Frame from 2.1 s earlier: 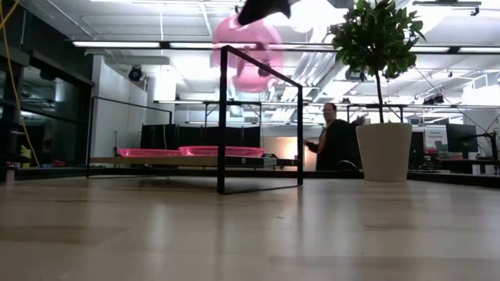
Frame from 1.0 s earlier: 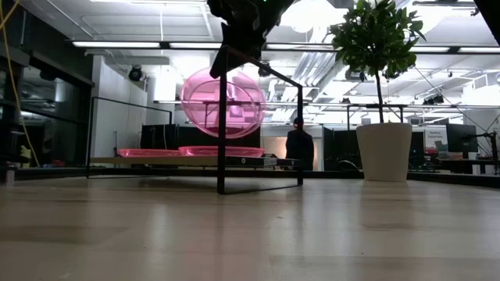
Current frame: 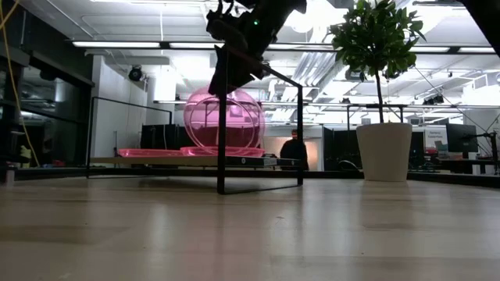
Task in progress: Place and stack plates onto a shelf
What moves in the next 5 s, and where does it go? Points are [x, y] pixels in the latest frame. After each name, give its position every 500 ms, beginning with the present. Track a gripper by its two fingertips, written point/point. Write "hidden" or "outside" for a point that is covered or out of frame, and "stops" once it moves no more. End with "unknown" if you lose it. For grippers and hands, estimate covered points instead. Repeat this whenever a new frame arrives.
translucent pink plate: [224, 119] [220, 145] [220, 145] [220, 145] [221, 145] [221, 146] [221, 147] stops
robot's left gripper: outside outside outside [194, 45]/[196, 40] [185, 109]/[185, 109] [192, 121]/[192, 121] [190, 130]/[190, 130] [200, 70]/[200, 70] [148, 13]/[147, 7] [16, 97]/outside outside
robot's right gripper: [212, 94]/[218, 97] [217, 90]/[224, 94] [256, 61]/[260, 67] [328, 38]/[330, 42] [346, 46]/[346, 47] [344, 50]/[344, 50] stops

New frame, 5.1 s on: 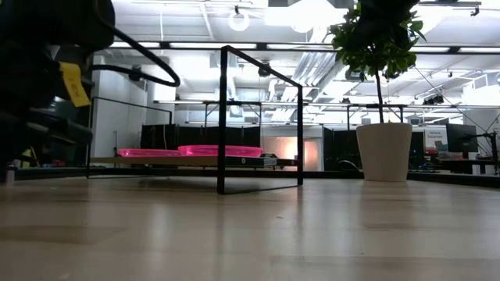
translucent pink plate: hidden hidden [11, 111] [85, 93] [160, 91] [167, 115] [159, 125] [159, 134] [159, 141] [155, 146] [154, 151]
robot's left gripper: outside outside outside [74, 58]/[74, 58] [117, 84]/[117, 84] [132, 108]/[132, 108] [123, 117]/[123, 117] [117, 124]/[117, 124] [124, 132]/[124, 132] [122, 132]/[125, 131] [119, 120]/[134, 114]

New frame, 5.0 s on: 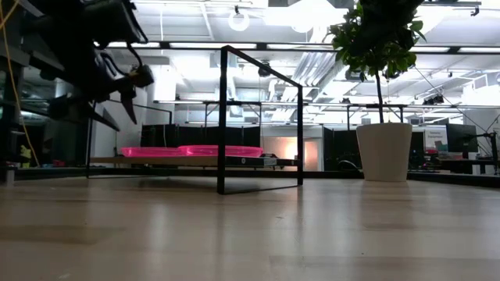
robot's left gripper: [119, 120]/[134, 114] [128, 100]/[144, 90] [161, 37]/[168, 19] [172, 2]/outside outside outside outside outside outside outside outside
robot's right gripper: [349, 55]/[349, 55] [349, 55]/[349, 55] [352, 49]/[352, 49] [358, 37]/[358, 37] [358, 37]/[358, 37] [358, 37]/[358, 37] [358, 37]/[358, 37] [357, 36]/[357, 36] [358, 34]/[358, 34] [356, 31]/[356, 31] [355, 31]/[355, 31]

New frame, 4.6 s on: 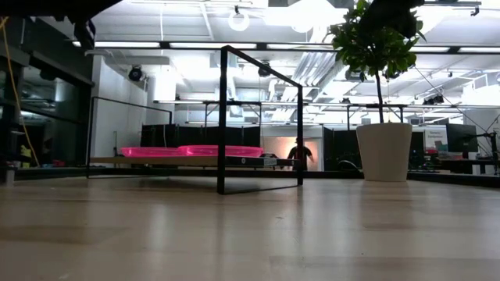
robot's left gripper: outside [121, 6]/[121, 6] [126, 28]/[126, 28] [127, 35]/[127, 35] [127, 35]/[127, 35] [127, 39]/[127, 39] stops
robot's right gripper: [356, 31]/[356, 31] [355, 31]/[355, 31] [358, 29]/[358, 29] [374, 17]/[374, 17] [402, 23]/[402, 23] [413, 25]/[413, 25] [402, 56]/[402, 56] [402, 64]/[402, 64] stops

